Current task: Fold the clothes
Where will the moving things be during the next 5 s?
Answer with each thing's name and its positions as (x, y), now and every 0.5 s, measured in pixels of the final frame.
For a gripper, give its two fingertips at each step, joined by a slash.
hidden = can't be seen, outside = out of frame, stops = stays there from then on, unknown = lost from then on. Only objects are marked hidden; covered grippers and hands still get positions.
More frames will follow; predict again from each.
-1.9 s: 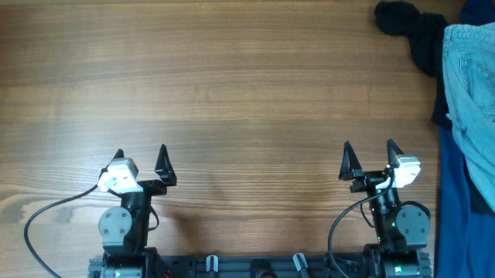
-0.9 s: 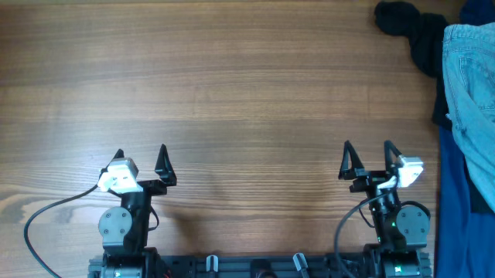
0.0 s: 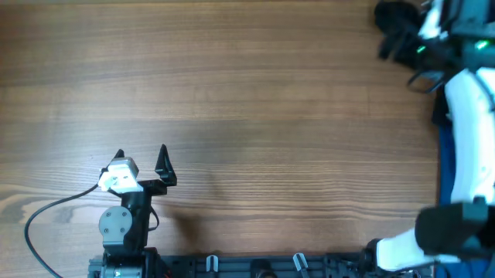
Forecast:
light blue denim shorts: hidden hidden hidden (460, 108) (403, 141) (367, 161) (316, 139) (244, 107) (244, 107) (244, 107) (226, 107)
robot's left gripper: (124, 150)/(162, 146) (124, 150)/(162, 146) (124, 150)/(162, 146) (124, 150)/(162, 146) (124, 150)/(162, 146) (124, 150)/(162, 146) (124, 150)/(162, 146) (124, 150)/(162, 146) (123, 133)/(165, 134) (135, 98)/(168, 86) (161, 109)/(162, 109)
robot's right gripper: (387, 42)/(426, 58) (489, 45)/outside (475, 63)/(476, 64) outside outside (301, 92)/(331, 96) (252, 70)/(252, 70) (268, 77)/(288, 78) (317, 29)/(358, 19) (323, 76)/(367, 82) (319, 92)/(362, 97)

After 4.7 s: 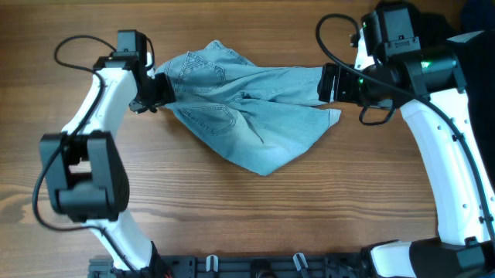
light blue denim shorts: (244, 107) (214, 108) (191, 109) (173, 116) (151, 126) (142, 131) (142, 132) (142, 135) (193, 105) (205, 104) (210, 110)
robot's left gripper: (152, 103)/(172, 97) (140, 80)/(140, 80) (90, 137)/(123, 116) (92, 139)/(108, 119) (67, 122)/(67, 122) (53, 122)/(53, 121) (54, 123)/(55, 123) (54, 124)/(55, 123) (75, 122)/(75, 121) (129, 109)/(129, 109) (127, 105)/(127, 105)
robot's right gripper: (319, 89)/(362, 95) (318, 88)/(361, 92) (319, 93)/(362, 96) (319, 92)/(362, 95) (317, 80)/(359, 84) (234, 136)/(259, 123) (220, 141)/(236, 130) (213, 148)/(222, 140) (300, 95)/(301, 95) (270, 76)/(270, 76) (290, 96)/(290, 96)

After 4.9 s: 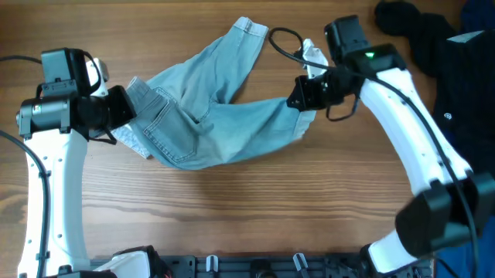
light blue denim shorts: (210, 110) (212, 110) (211, 109) (205, 100) (199, 92) (189, 85) (173, 82) (157, 79) (148, 82) (167, 71) (280, 105)
robot's left gripper: (128, 110)/(128, 110) (127, 105)/(127, 105) (127, 104)/(127, 104) (126, 101)/(127, 101) (151, 53)/(151, 53) (144, 32)/(145, 32) outside outside outside outside (217, 38)/(223, 40)
robot's right gripper: (290, 103)/(290, 103) (284, 94)/(303, 96) (295, 145)/(295, 145) (258, 121)/(265, 118) (207, 163)/(218, 148) (190, 135)/(211, 122) (164, 148)/(180, 129) (155, 151)/(171, 126) (179, 120)/(183, 117) (337, 43)/(337, 43) (344, 57)/(344, 57)

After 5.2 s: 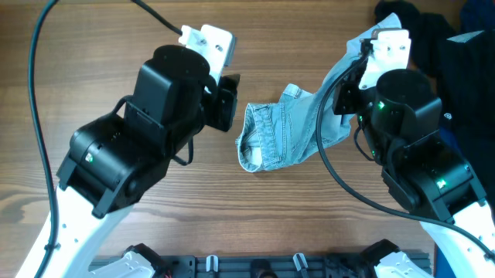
light blue denim shorts: (317, 116) (316, 116) (308, 117) (267, 123) (234, 119) (218, 110) (221, 109) (244, 103) (244, 103) (241, 104) (217, 110)
robot's left gripper: (217, 71)/(238, 79) (276, 162)/(295, 176) (253, 134)/(253, 134) (155, 85)/(155, 85) (134, 40)/(134, 40) (77, 47)/(122, 37) (127, 79)/(135, 77) (128, 78)/(150, 71) (137, 75)/(163, 76) (166, 94)/(166, 94) (98, 105)/(118, 90)
robot's right gripper: (349, 56)/(350, 56) (353, 55)/(353, 55) (357, 61)/(358, 61) (387, 85)/(387, 85) (360, 67)/(361, 66) (310, 54)/(345, 47) (292, 82)/(293, 82) (334, 96)/(334, 96) (327, 62)/(343, 65) (326, 72)/(342, 75) (325, 73)/(342, 75)

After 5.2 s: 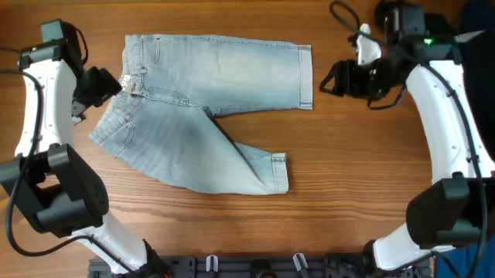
light blue denim shorts: (206, 113) (206, 113) (206, 113) (213, 114) (216, 115) (216, 115) (218, 111) (218, 110) (218, 110) (220, 110) (224, 113)
robot's left gripper: (88, 115)/(115, 95) (128, 87)/(165, 84) (136, 95)/(173, 93) (135, 98)/(174, 95) (131, 96)/(172, 93) (129, 93)/(171, 91) (127, 90)/(170, 87) (116, 102)/(160, 95) (124, 129)/(162, 113) stops
robot's right gripper: (321, 87)/(342, 90) (307, 126)/(341, 122) (274, 167)/(288, 163) (295, 157)/(295, 157) (330, 136)/(353, 140) (309, 152)/(312, 153) (315, 117)/(315, 117) (314, 133)/(339, 138) (285, 178)/(302, 178) (297, 172)/(297, 172) (301, 188)/(330, 192)

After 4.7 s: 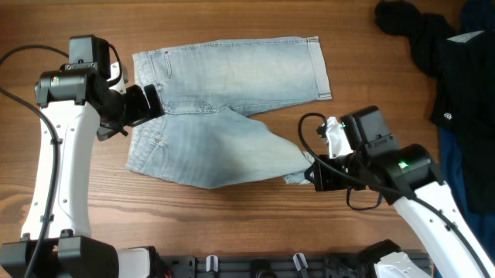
light blue denim shorts: (221, 110) (227, 116) (227, 117) (220, 131) (220, 125) (220, 125) (220, 124) (219, 121) (220, 120) (221, 117) (222, 115)
robot's left gripper: (124, 127)/(162, 110) (123, 152)/(159, 133) (148, 174)/(149, 173) (125, 185)/(125, 184) (122, 195)/(141, 167) (127, 184)/(149, 157) (122, 177)/(145, 150) (120, 182)/(144, 155) (136, 190)/(148, 173) (120, 181)/(126, 172) (114, 137)/(114, 137)
robot's right gripper: (307, 176)/(308, 176) (297, 166)/(327, 171) (313, 172)/(346, 182) (296, 168)/(302, 168) (321, 129)/(337, 133) (317, 184)/(338, 199) (316, 192)/(316, 192) (320, 171)/(321, 171) (321, 168)/(321, 168) stops

